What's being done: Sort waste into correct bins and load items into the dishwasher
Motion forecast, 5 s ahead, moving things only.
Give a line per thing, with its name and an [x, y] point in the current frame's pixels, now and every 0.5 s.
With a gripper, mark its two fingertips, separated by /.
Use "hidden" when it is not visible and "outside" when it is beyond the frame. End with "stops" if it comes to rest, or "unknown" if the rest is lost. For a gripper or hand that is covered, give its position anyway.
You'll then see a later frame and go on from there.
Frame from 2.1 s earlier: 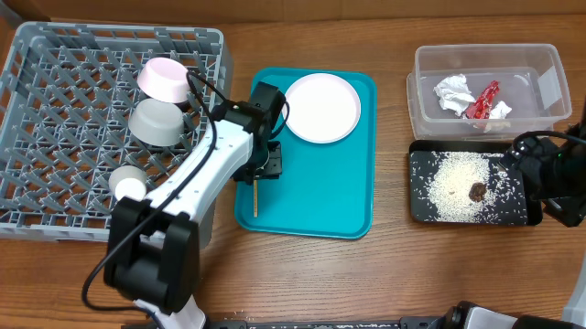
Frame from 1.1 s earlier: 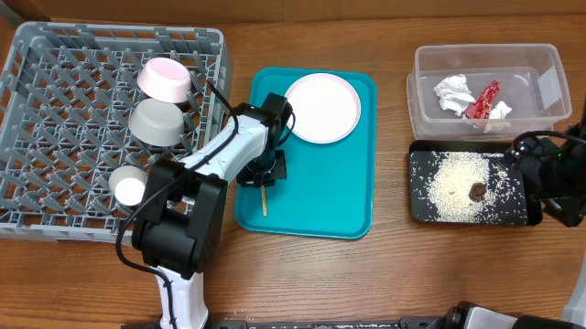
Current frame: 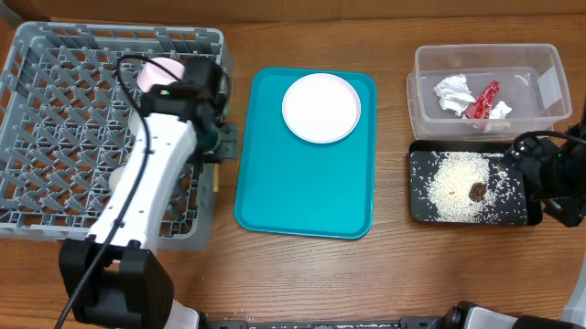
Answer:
wooden chopstick: [218, 136] [206, 137] [197, 140] stops
pale pink plate: [321, 108] [321, 108] [321, 108] [321, 108] [321, 109] [307, 120] [281, 126] [254, 104] [215, 98] [207, 111] [202, 118]
robot's left gripper: [218, 156]/[219, 156] [195, 143]/[196, 143] [193, 140]/[210, 140] [293, 94]/[319, 106] [320, 125]/[347, 144] [319, 152]/[323, 155] [324, 146]/[324, 147] [272, 94]/[272, 94] [238, 90]/[238, 90] [215, 104]/[223, 100] [183, 107]/[206, 98]

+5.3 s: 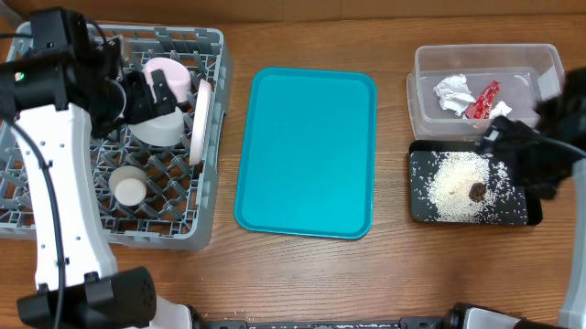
robot's left gripper: [129, 122]/[176, 103] [135, 154]/[188, 140] [144, 179]/[199, 172] [133, 220]/[190, 210] stops
robot's right gripper: [469, 148]/[515, 177] [415, 122]/[464, 133] [426, 121]/[477, 131] [450, 187]/[505, 197] [454, 203]/[510, 214] [460, 185]/[517, 195] [448, 171]/[501, 170] [433, 179]/[484, 174] [412, 195]/[459, 187] stops

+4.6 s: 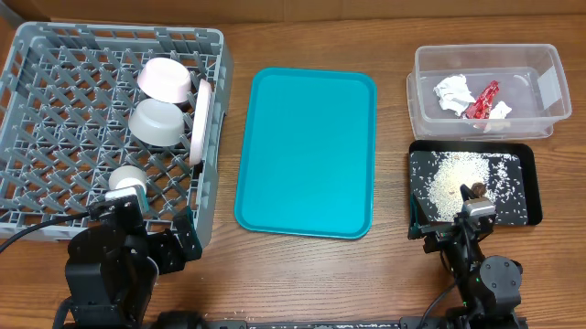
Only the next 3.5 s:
robot's left gripper: [133, 223]/[189, 210] [133, 223]/[189, 210] [148, 217]/[199, 207] [162, 191]/[210, 188] [169, 189]/[217, 191] [174, 191]/[222, 195] stops

